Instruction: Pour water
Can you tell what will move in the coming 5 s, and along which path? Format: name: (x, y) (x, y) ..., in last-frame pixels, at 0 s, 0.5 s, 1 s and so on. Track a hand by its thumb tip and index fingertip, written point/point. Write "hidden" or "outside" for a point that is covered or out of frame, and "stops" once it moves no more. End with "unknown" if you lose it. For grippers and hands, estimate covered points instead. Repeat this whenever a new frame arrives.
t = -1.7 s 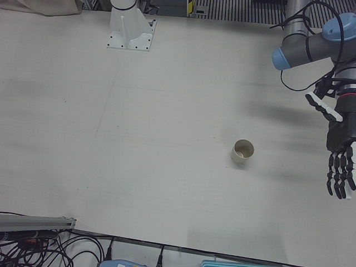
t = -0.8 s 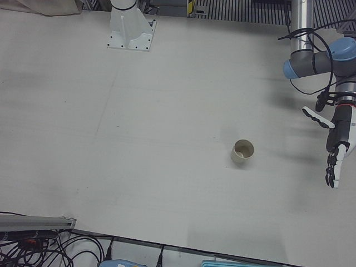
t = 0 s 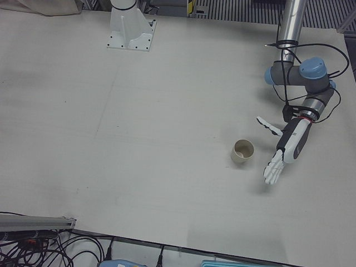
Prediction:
beige cup: (243, 151) (243, 151) (243, 151) (243, 150) (243, 149) (244, 148) (245, 148) (245, 148) (242, 144) (233, 137) (232, 133)
right robot hand: (258, 117)/(266, 181) (249, 125)/(256, 183) (244, 128)/(248, 178) (241, 129)/(241, 168) (239, 130)/(234, 158) (238, 133)/(236, 157) (238, 135)/(237, 157) (237, 136)/(237, 157) (232, 132)/(232, 154) (223, 124)/(222, 147) (220, 122)/(219, 143)

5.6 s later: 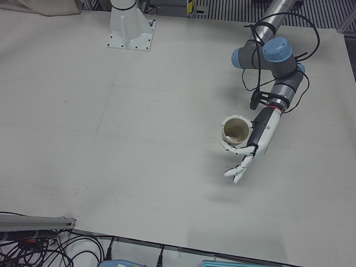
beige cup: (235, 131) (237, 132) (239, 132) (241, 132) (241, 133) (245, 134) (241, 130) (232, 123) (223, 116) (166, 104) (112, 93)
right robot hand: (222, 123)/(221, 141) (224, 125)/(222, 141) (226, 126)/(223, 142) (227, 127)/(224, 142) (227, 128)/(225, 142) (231, 129)/(229, 143) (229, 125)/(225, 139) (223, 119)/(215, 132) (216, 112)/(205, 125) (162, 99)/(151, 114) (110, 86)/(100, 102)

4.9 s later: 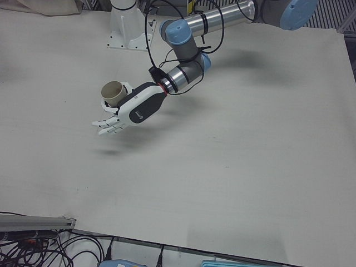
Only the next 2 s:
beige cup: (115, 94) (96, 85) (78, 76) (97, 86) (127, 103)
right robot hand: (113, 87)/(102, 103) (96, 79)/(85, 95) (79, 70)/(67, 87) (97, 79)/(86, 95) (125, 95)/(115, 109)

